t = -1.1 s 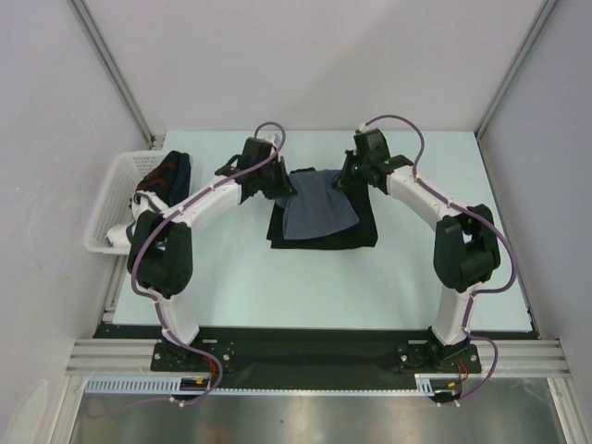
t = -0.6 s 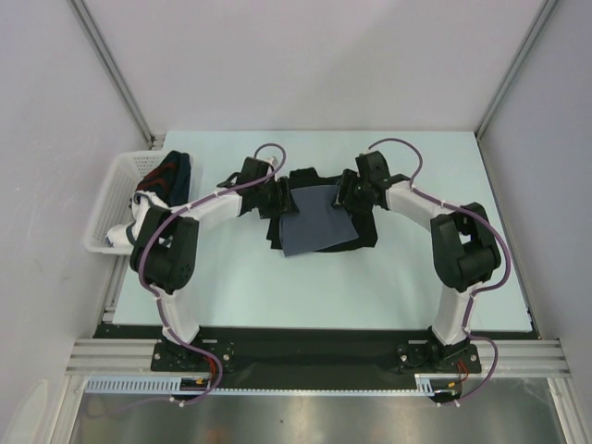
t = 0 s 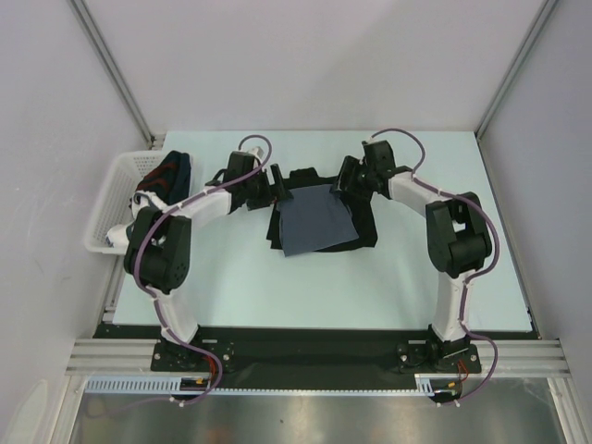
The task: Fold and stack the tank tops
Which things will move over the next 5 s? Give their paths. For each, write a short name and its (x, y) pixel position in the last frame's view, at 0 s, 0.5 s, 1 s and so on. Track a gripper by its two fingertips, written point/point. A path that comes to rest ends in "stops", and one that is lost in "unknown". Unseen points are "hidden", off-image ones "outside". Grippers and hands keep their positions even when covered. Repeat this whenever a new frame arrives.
blue-gray tank top: (316, 218) (315, 217) (314, 216) (315, 216) (319, 213) (319, 212) (319, 211) (319, 211) (319, 211) (319, 211) (343, 214)
black tank top: (323, 212) (323, 212) (323, 212) (323, 212) (323, 212) (323, 212) (323, 212) (323, 212) (323, 212) (323, 212) (345, 214)
robot's left gripper: (271, 204)/(292, 198) (280, 200)/(298, 193) (276, 199)/(290, 195) (288, 196)/(288, 196) (301, 180)/(301, 180) (285, 185)/(309, 185) (268, 183)/(295, 182) (269, 210)/(294, 211) (263, 232)/(288, 235) (257, 224)/(283, 226) (255, 223)/(281, 225)
robot's right gripper: (331, 191)/(348, 197) (326, 187)/(338, 191) (326, 185)/(336, 187) (327, 186)/(327, 186) (340, 182)/(341, 182) (341, 183)/(360, 185) (348, 199)/(362, 200) (356, 224)/(363, 225) (363, 215)/(380, 220) (359, 218)/(371, 221) (386, 221)/(386, 221)

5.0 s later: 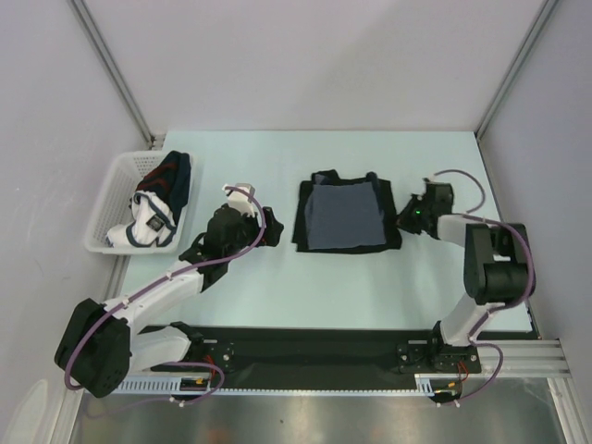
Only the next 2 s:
blue-gray tank top: (345, 214) (391, 222) (430, 229) stops
black tank top: (347, 214) (393, 223) (432, 231) stops
robot's left gripper: (255, 223)/(281, 225) (255, 222)/(281, 225) (244, 221)/(271, 222) (233, 227)/(260, 227) (229, 235)/(257, 236)
robot's right gripper: (394, 222)/(394, 222) (478, 244)/(486, 267) (472, 201)/(491, 231) (349, 224)/(377, 224) (334, 238)/(361, 234)

